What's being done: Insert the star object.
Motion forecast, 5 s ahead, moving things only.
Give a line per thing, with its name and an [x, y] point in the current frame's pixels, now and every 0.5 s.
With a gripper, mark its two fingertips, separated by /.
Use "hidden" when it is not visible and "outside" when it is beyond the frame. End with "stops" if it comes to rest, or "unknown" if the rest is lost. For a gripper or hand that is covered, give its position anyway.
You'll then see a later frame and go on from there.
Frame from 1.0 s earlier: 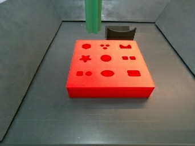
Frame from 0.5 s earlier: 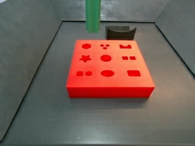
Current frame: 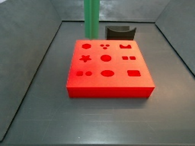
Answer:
green star peg: [92, 8] [90, 18] [90, 24] [86, 27] [84, 30] [87, 33] [86, 33] [89, 33] [86, 34] [85, 38] [85, 44]
gripper: outside [93, 1]/[82, 4] [91, 8]/[81, 11] [94, 11]/[82, 13] [89, 15]/[76, 18] [94, 18]/[82, 21] [89, 17]/[78, 20] [94, 18]/[82, 21] [91, 18]/[79, 21] [90, 22]/[78, 25] [90, 28]/[78, 31]

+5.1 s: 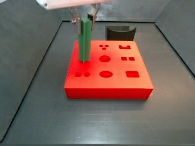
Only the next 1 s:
green star peg: [85, 45] [83, 50] [80, 55]
red block with shaped holes: [107, 67] [106, 68] [103, 71]
gripper: [90, 30]/[78, 33] [88, 35]/[77, 38] [84, 40]/[73, 43]

